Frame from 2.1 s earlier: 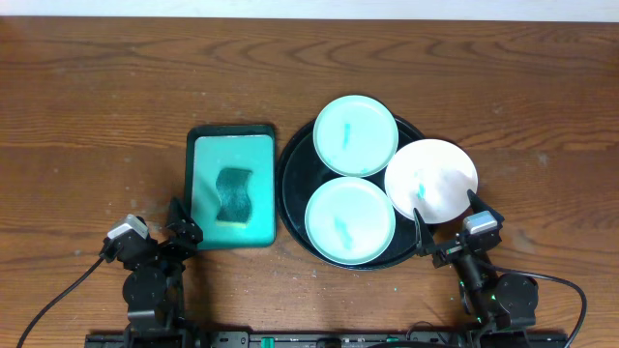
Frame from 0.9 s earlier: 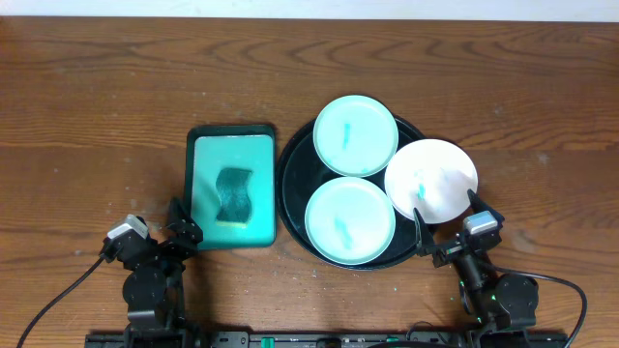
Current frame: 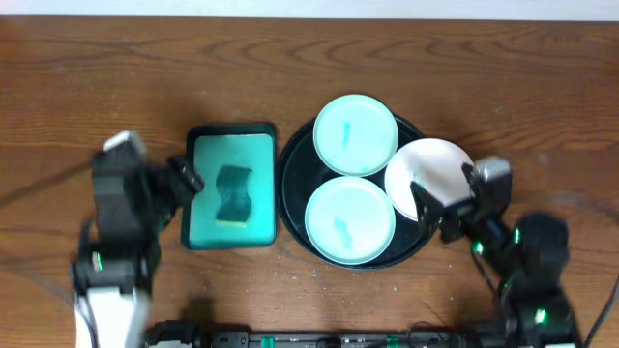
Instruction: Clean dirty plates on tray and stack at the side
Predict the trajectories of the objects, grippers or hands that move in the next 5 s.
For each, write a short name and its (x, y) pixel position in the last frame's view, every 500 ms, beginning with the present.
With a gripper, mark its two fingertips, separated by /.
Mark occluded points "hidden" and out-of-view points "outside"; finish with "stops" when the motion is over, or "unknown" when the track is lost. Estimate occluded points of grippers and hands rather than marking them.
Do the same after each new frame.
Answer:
green sponge: (233, 195) (233, 195) (233, 195) (233, 196) (233, 197) (230, 199) (230, 187) (236, 193) (240, 188) (262, 177) (328, 200)
robot's left gripper: (150, 179)/(187, 158) (192, 181)/(220, 165) (190, 182)/(221, 170) (195, 183)/(222, 172) (223, 196)/(243, 189) (229, 193)/(231, 193) (227, 176)/(229, 175) (233, 180)/(235, 179) (237, 183)/(239, 182) (257, 158)/(259, 158) (344, 196)/(346, 195)
robot's right gripper: (413, 183)/(460, 168) (383, 164)/(413, 162) (375, 221)/(395, 221) (384, 208)/(384, 208) stops

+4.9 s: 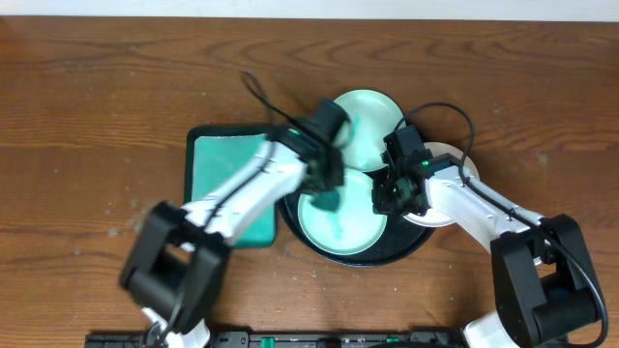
green sponge: (326, 195) (336, 217) (332, 210) (357, 215) (353, 217) (354, 211) (356, 206) (324, 189) (345, 187) (355, 200) (328, 206)
mint green plate: (342, 212) (342, 212) (340, 210) (339, 210) (342, 205) (350, 193) (350, 189) (348, 186) (351, 184) (352, 184) (341, 177)
mint green plate: (363, 130) (363, 130) (368, 130) (368, 130) (372, 125) (379, 114) (382, 110) (388, 111) stops
white plate: (433, 185) (433, 185) (433, 189) (433, 189) (436, 186) (442, 176) (442, 176) (442, 180) (444, 180) stops
robot's left gripper: (330, 184)/(332, 184) (334, 206)/(336, 206) (328, 194)/(330, 194) (359, 208)/(361, 208) (355, 204)/(357, 203) (355, 201)/(357, 200) (357, 195)/(359, 194) (316, 175)/(318, 175) (354, 173)/(356, 173) (371, 201)/(373, 201) (317, 184)/(319, 184)

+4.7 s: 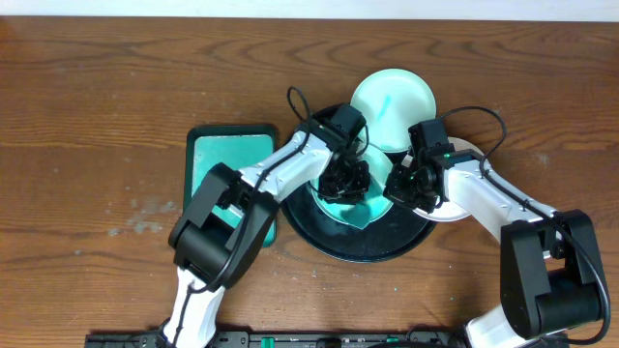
green sponge: (356, 210) (310, 204) (264, 198) (218, 192) stops
mint green plate: (352, 184) (334, 172) (317, 161) (299, 150) (228, 152) (223, 149) (225, 144) (226, 143) (242, 148) (235, 130) (223, 122)
mint green plate: (393, 110) (387, 111) (381, 111) (375, 112) stops
white plate: (445, 180) (448, 175) (452, 169) (456, 164) stops
robot's left gripper: (362, 204)/(364, 203) (299, 169)/(301, 168) (209, 188)/(221, 183) (185, 156)/(218, 139) (160, 162)/(198, 144) stops
robot's right gripper: (391, 197)/(391, 197) (391, 197)/(391, 197) (391, 189)/(391, 189) (342, 134)/(342, 134) (266, 126)/(266, 126) (256, 123)/(256, 123) (257, 122)/(257, 122) (258, 122)/(258, 122) (300, 122)/(300, 122) (277, 94)/(277, 94) (262, 108)/(262, 108)

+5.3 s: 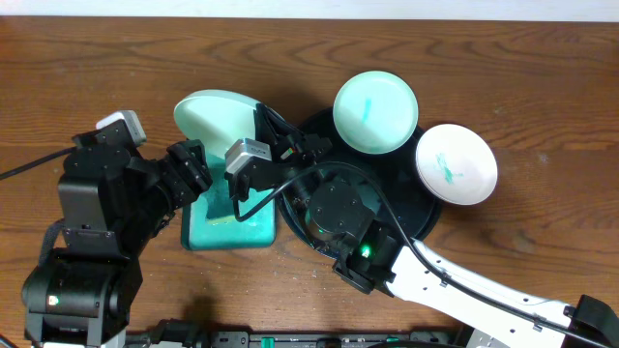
mint green plate: (222, 128) (224, 123) (295, 131) (499, 123) (614, 176) (608, 184) (603, 192) (555, 201) (538, 200) stops
white plate: (456, 164) (456, 164) (456, 164) (456, 164) (456, 164) (456, 164) (456, 164) (456, 164) (456, 164) (456, 164) (443, 156)
robot's right gripper: (261, 108)/(261, 108) (265, 105)/(265, 105) (344, 103)/(344, 103) (563, 144)/(563, 144) (568, 220)/(568, 220) (612, 167)/(612, 167) (589, 204)/(589, 204) (511, 190)/(511, 190) (497, 149)/(511, 157) (475, 144)/(501, 146) (479, 163)/(479, 163)

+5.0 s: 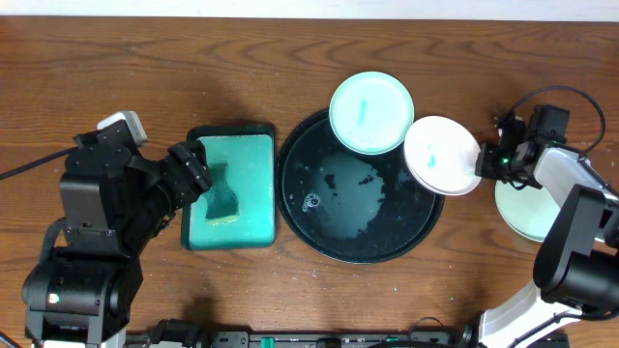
green sponge: (221, 193) (221, 193) (221, 193) (221, 193) (225, 190) (231, 197) (235, 197) (238, 197) (260, 195) (294, 194) (329, 193)
white plate: (443, 156) (382, 180) (360, 195) (360, 195) (360, 195) (360, 195) (360, 195) (360, 195) (358, 195) stops
robot's left gripper: (161, 164)/(200, 145) (161, 165)/(200, 147) (177, 184)/(216, 166) (204, 195)/(228, 186) (221, 182)/(230, 178) (227, 189)/(241, 186) (224, 192)/(245, 187) (239, 201)/(241, 201) (280, 153)/(282, 152) (364, 198)/(366, 197) (317, 188)/(319, 187)
robot's right gripper: (479, 163)/(479, 163) (422, 175)/(422, 175) (406, 175)/(412, 176) (412, 160)/(422, 160) (426, 164)/(436, 166) (406, 173)/(418, 173) (402, 168)/(415, 168) (390, 176)/(400, 175) (393, 182)/(393, 182) stops

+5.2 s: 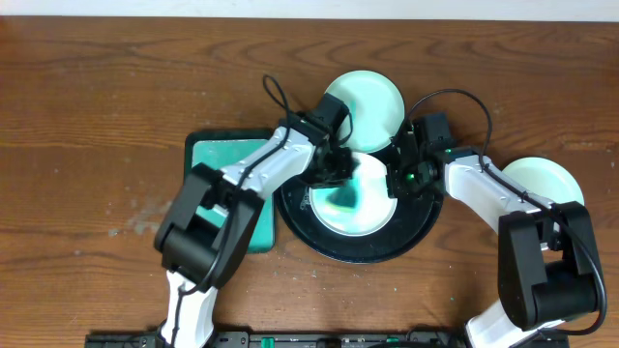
green sponge: (342, 192) (361, 211) (359, 212) (355, 212) (276, 190) (217, 187) (211, 196) stops
white plate: (353, 193) (353, 193) (350, 192) (347, 191) (347, 191) (313, 172) (251, 151) (199, 140) (201, 137) stops
robot's left gripper: (346, 183)/(348, 183) (369, 211)/(370, 210) (309, 181)/(311, 181) (364, 208)/(366, 208) (266, 156)/(268, 156) (203, 188)/(216, 183) (152, 175)/(191, 153) (137, 188)/(178, 166) stops
robot's right gripper: (389, 185)/(389, 185) (389, 185)/(389, 185) (384, 186)/(384, 186) (384, 186)/(384, 186) (383, 181)/(383, 181) (362, 159)/(362, 159) (267, 118)/(267, 118) (237, 123)/(237, 123) (241, 121)/(241, 121) (241, 121)/(241, 121) (248, 122)/(248, 122)

